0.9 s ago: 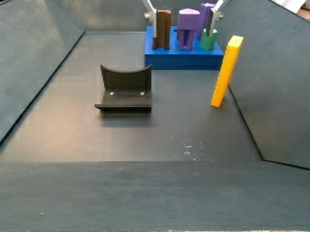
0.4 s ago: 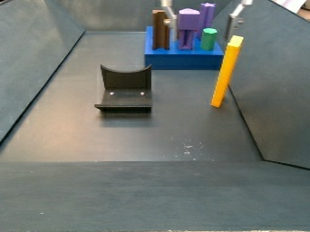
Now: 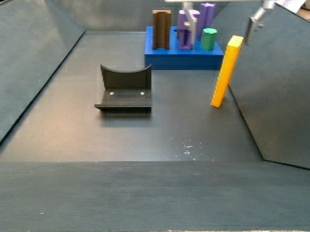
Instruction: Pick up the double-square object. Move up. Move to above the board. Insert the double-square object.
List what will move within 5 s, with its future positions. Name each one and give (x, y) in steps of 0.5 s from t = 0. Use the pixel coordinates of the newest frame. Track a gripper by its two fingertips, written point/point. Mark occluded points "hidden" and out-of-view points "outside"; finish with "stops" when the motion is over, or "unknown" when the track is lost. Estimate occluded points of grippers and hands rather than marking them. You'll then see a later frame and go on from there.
yellow double-square peg: (227, 71) (227, 71) (227, 71) (227, 71) (227, 70) (229, 70) (231, 62) (233, 46) (225, 22) (218, 1) hidden
gripper: (197, 43)/(243, 43) (207, 50)/(250, 53) (204, 58)/(244, 62) (210, 62)/(249, 66) (219, 63)/(237, 64) (220, 62)/(237, 64) (221, 56)/(239, 58) (227, 37)/(246, 39) (216, 7)/(235, 10) outside outside

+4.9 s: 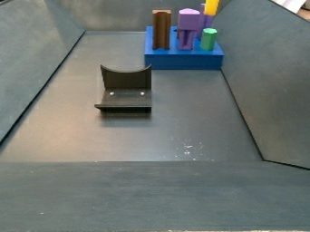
yellow double-square peg: hidden hidden hidden hidden hidden hidden (163, 4) (162, 8) (162, 11) (163, 10) (160, 13)
gripper: outside outside outside outside outside outside outside outside/(162, 1) outside/(163, 3) (163, 2)/(165, 6) (161, 6)/(161, 10)

